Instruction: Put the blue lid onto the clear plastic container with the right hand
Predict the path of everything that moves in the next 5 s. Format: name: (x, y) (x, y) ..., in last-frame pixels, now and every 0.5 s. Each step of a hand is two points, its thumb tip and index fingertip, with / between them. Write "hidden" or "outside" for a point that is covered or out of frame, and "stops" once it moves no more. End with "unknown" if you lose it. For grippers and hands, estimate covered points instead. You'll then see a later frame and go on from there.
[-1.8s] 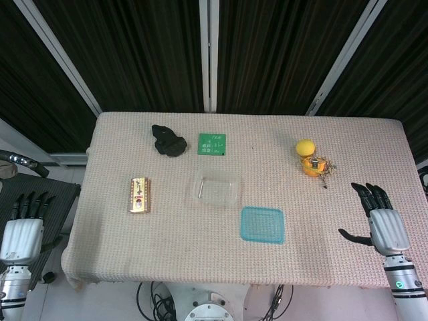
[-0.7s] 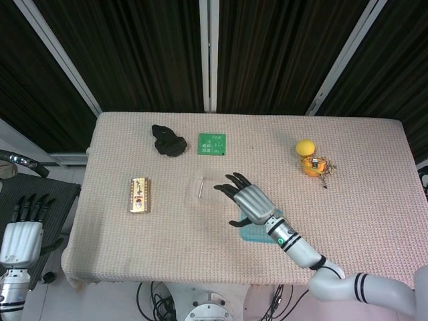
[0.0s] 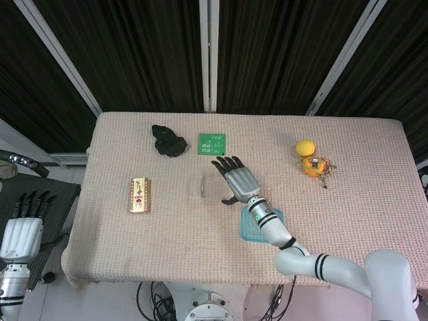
blue plastic lid: (262, 225) (262, 225) (262, 225) (262, 225) (261, 224) (264, 215) (246, 197) (225, 182) (219, 179) stops
right robot hand: (221, 201)/(211, 161) (253, 226)/(244, 184) (269, 243)/(263, 200) (265, 244)/(259, 202) (261, 243)/(257, 202) (267, 235)/(255, 194) (254, 214)/(233, 178) (234, 197)/(211, 165) (227, 194)/(205, 162) stops

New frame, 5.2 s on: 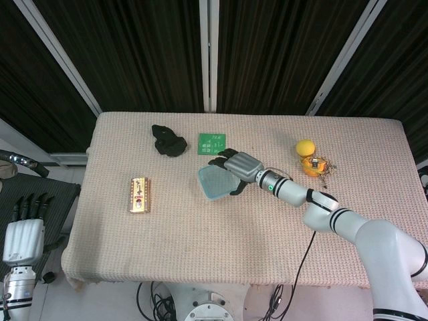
right robot hand: (230, 194)/(208, 163) (228, 195)/(206, 165) (228, 195)/(205, 165) (230, 199)/(205, 167) (228, 205)/(200, 174) (227, 212)/(199, 181) (229, 214)/(202, 181) (235, 225)/(207, 193) (235, 225)/(207, 193) (234, 209)/(209, 175) (233, 211)/(209, 177)

